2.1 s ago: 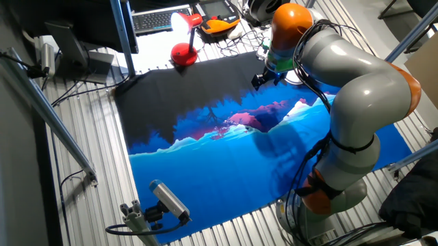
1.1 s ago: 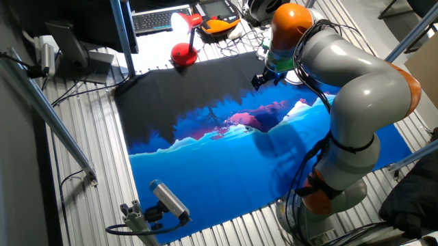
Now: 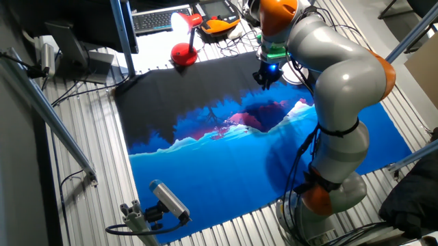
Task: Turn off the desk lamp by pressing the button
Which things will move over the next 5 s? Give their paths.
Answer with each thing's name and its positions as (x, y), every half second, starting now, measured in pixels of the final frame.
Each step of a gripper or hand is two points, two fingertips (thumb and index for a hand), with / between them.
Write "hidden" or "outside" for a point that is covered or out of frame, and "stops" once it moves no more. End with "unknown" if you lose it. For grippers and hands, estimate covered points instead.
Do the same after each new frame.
gripper: (262, 89)/(267, 88) (264, 88)/(264, 88) (264, 88)/(264, 88) (264, 88)/(264, 88) (264, 88)/(264, 88) (264, 88)/(264, 88) (265, 88)/(265, 88) (265, 88)/(265, 88) (265, 88)/(265, 88) (265, 87)/(265, 87) (270, 83)/(270, 83)

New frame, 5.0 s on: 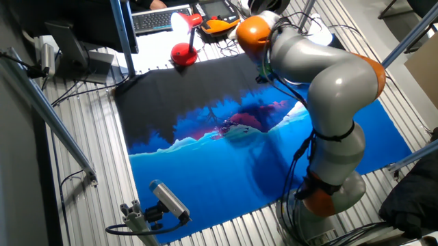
gripper: (271, 82)/(271, 82) (278, 79)/(278, 79) (279, 79)/(279, 79) (279, 78)/(279, 78) (279, 79)/(279, 79) (282, 77)/(282, 77) (282, 77)/(282, 77) (282, 77)/(282, 77) (283, 77)/(283, 77) (286, 77)/(286, 77) (290, 76)/(290, 76)

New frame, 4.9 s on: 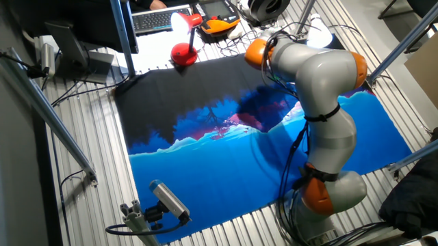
gripper: (289, 76)/(289, 76) (291, 77)/(291, 77) (293, 75)/(293, 75) (294, 75)/(294, 75) (294, 76)/(294, 76) (293, 76)/(293, 76) (292, 75)/(292, 75) (287, 80)/(287, 80) (281, 86)/(281, 86) stops

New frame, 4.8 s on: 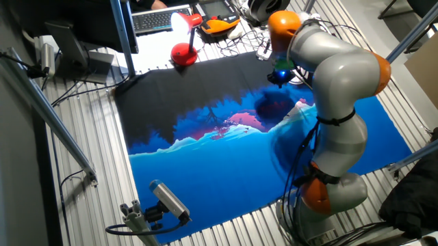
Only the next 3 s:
human hand: (166, 8)/(162, 10) (165, 8)/(162, 9) outside outside outside outside (179, 8)/(177, 13)

